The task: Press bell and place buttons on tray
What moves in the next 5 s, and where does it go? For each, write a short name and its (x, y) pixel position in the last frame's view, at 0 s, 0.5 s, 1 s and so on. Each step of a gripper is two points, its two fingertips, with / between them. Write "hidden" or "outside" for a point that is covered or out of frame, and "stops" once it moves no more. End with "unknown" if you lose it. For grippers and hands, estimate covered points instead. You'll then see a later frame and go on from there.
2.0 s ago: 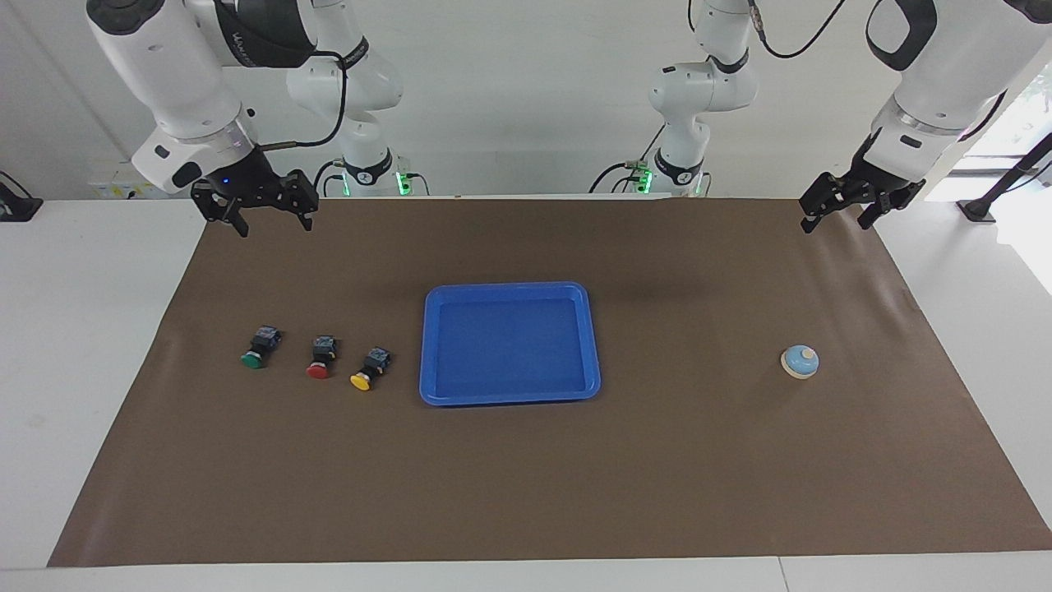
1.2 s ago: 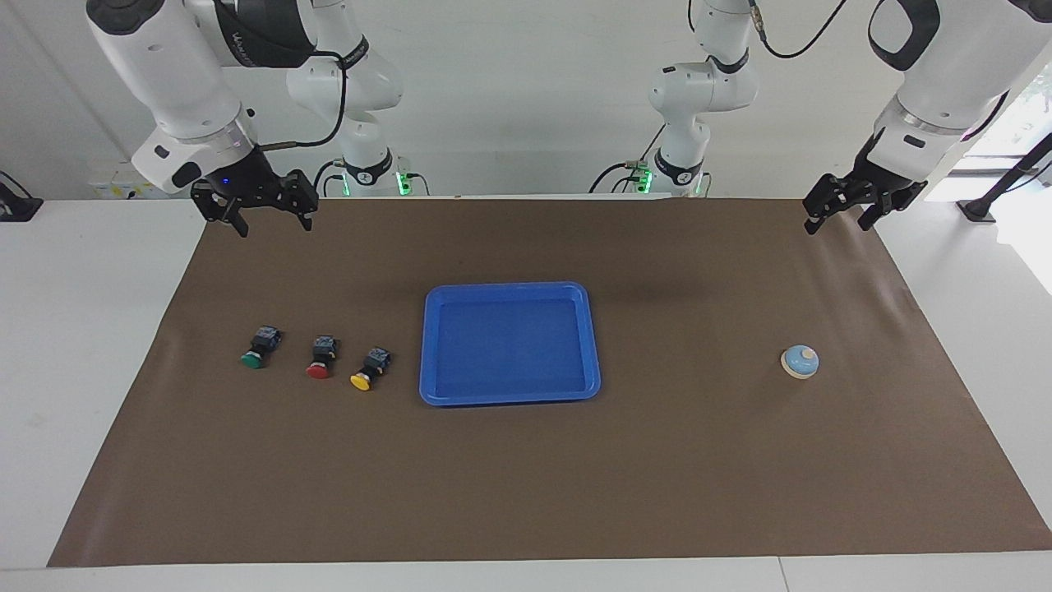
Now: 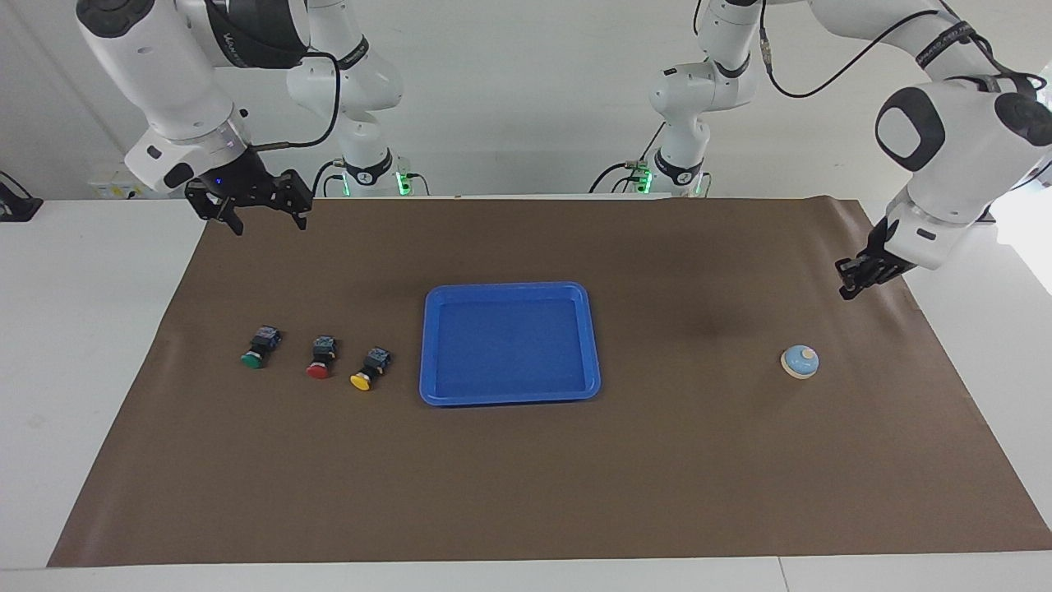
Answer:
robot's left gripper: (841, 335)/(841, 335) (824, 347)/(824, 347) (822, 349)/(822, 349) (837, 313)/(846, 311) (827, 234)/(875, 228) (812, 219)/(863, 215) (812, 220)/(862, 216) (805, 220)/(856, 217) stops
robot's right gripper: (240, 228)/(299, 224) (240, 228)/(299, 224) (245, 228)/(304, 224) (245, 228)/(304, 224) (245, 228)/(304, 224) (284, 241)/(340, 242) (318, 302)/(367, 311) (340, 350)/(385, 361) (354, 367)/(397, 378) (356, 369)/(396, 381) (368, 372)/(386, 377)

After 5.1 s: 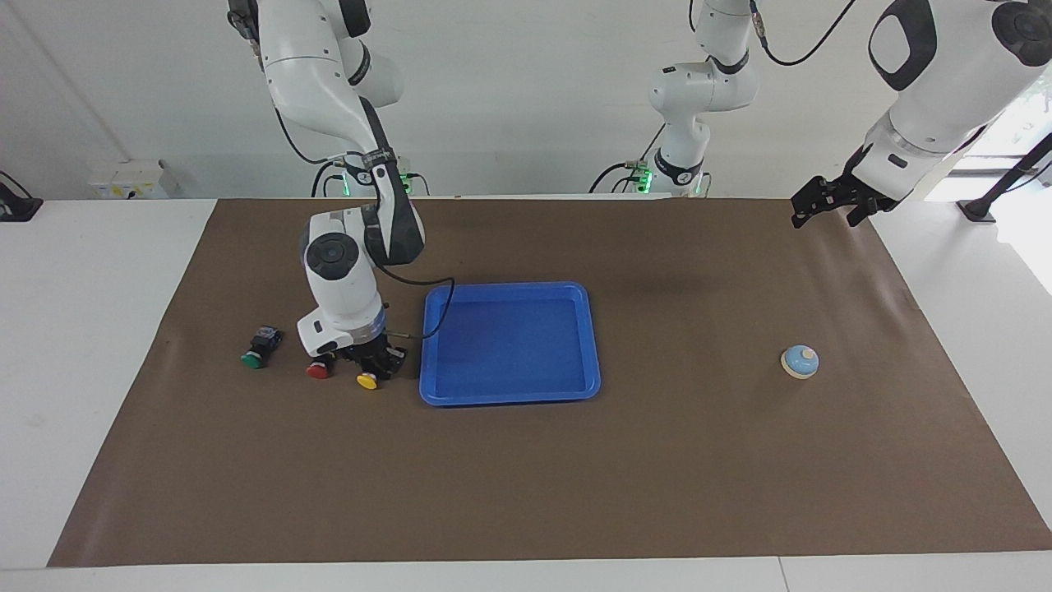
yellow push button: (373, 368) (416, 348) (443, 348) (461, 349) stops
red push button: (322, 357) (322, 357) (322, 357) (322, 357) (322, 357) (322, 357) (322, 357) (322, 357) (331, 356) (408, 346) (502, 337)
robot's right gripper: (368, 370)/(386, 375) (405, 350)/(425, 352) (450, 354)/(470, 353) (452, 353)/(474, 352) (404, 335)/(452, 340) (304, 348)/(353, 353) (296, 360)/(340, 366) (310, 355)/(343, 359) (320, 355)/(340, 356) (405, 337)/(427, 336) (494, 339)/(514, 338)

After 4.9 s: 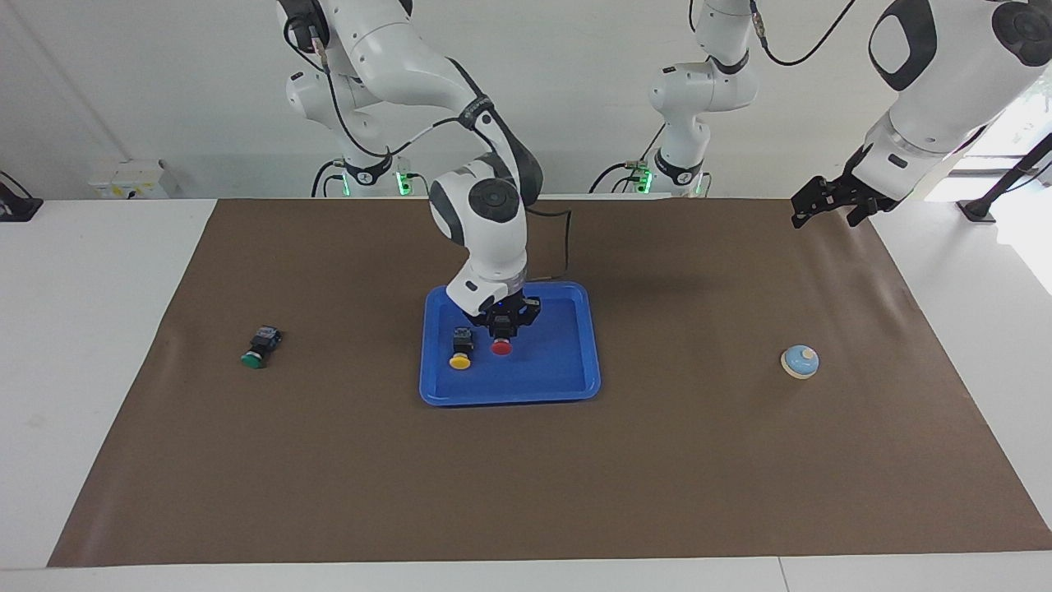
green push button: (260, 347) (260, 347) (260, 347) (260, 347) (260, 347) (260, 347) (263, 348) (300, 341) (361, 329) (464, 319) (529, 325)
robot's right gripper: (491, 332)/(512, 332) (492, 349)/(512, 349) (473, 336)/(518, 340) (362, 335)/(412, 342) (234, 338)/(283, 346) (241, 347)/(285, 356) (249, 345)/(279, 352) (257, 345)/(276, 349) (332, 323)/(354, 326) (498, 311)/(519, 314) (539, 344)/(558, 346)

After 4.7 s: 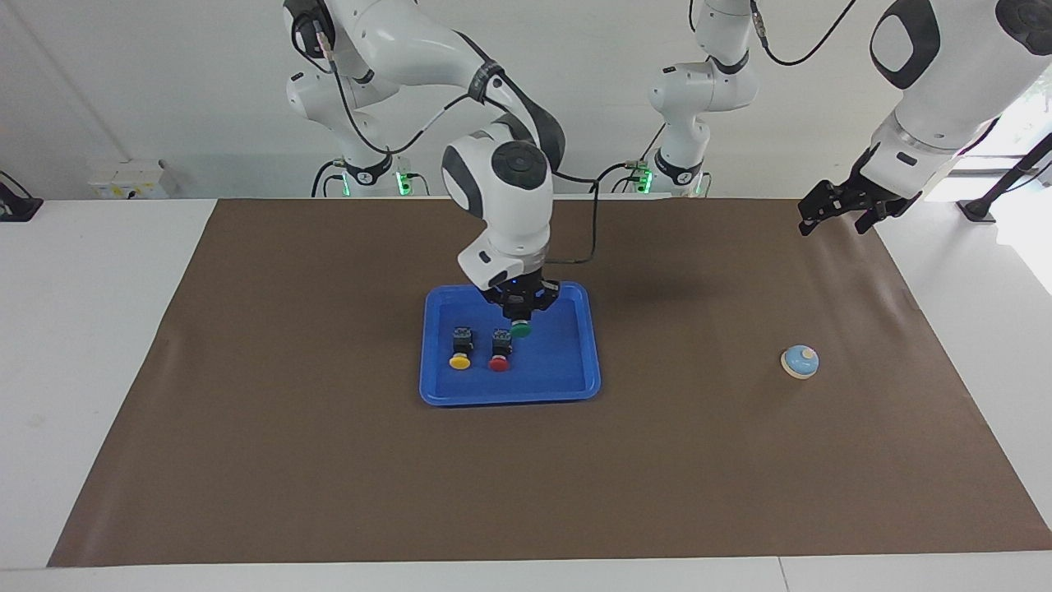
green push button: (521, 316) (534, 332) (547, 347) stops
robot's right gripper: (531, 330)/(550, 332) (538, 345)/(557, 347) (490, 332)/(532, 349) (345, 289)/(398, 292) (253, 223)/(310, 219) (237, 203)/(297, 201) (244, 227)/(304, 226) (247, 222)/(307, 219) stops

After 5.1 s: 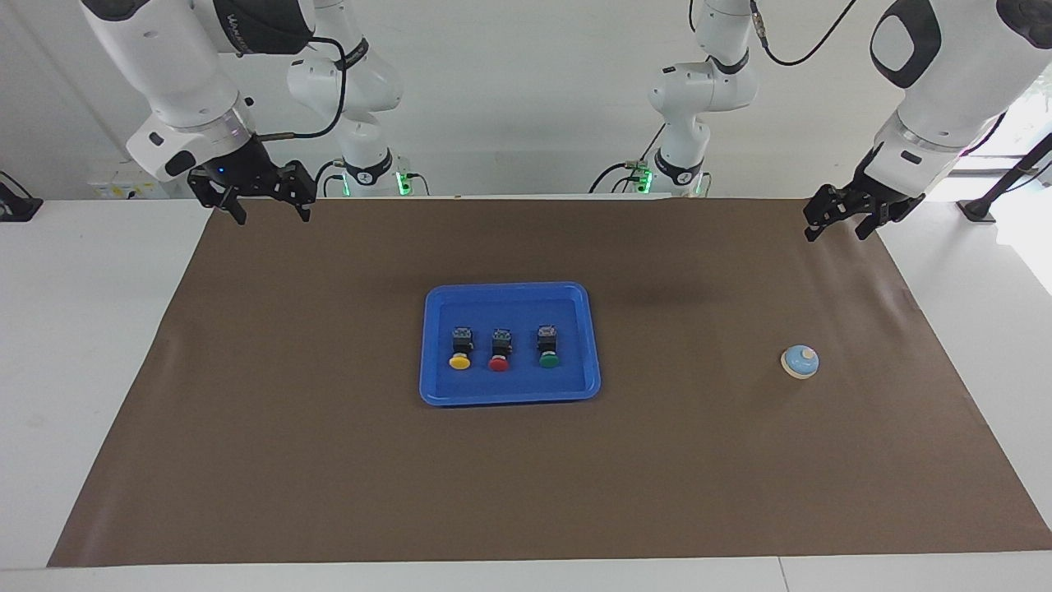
robot's left gripper: (816, 233)/(866, 229) (839, 237)/(843, 237) (855, 289)/(855, 289) (819, 336)/(819, 335) (812, 349)/(812, 349) (814, 334)/(818, 334) (800, 251)/(844, 250) (798, 232)/(848, 231) (799, 235)/(850, 234) (799, 235)/(850, 234) (785, 233)/(838, 234)

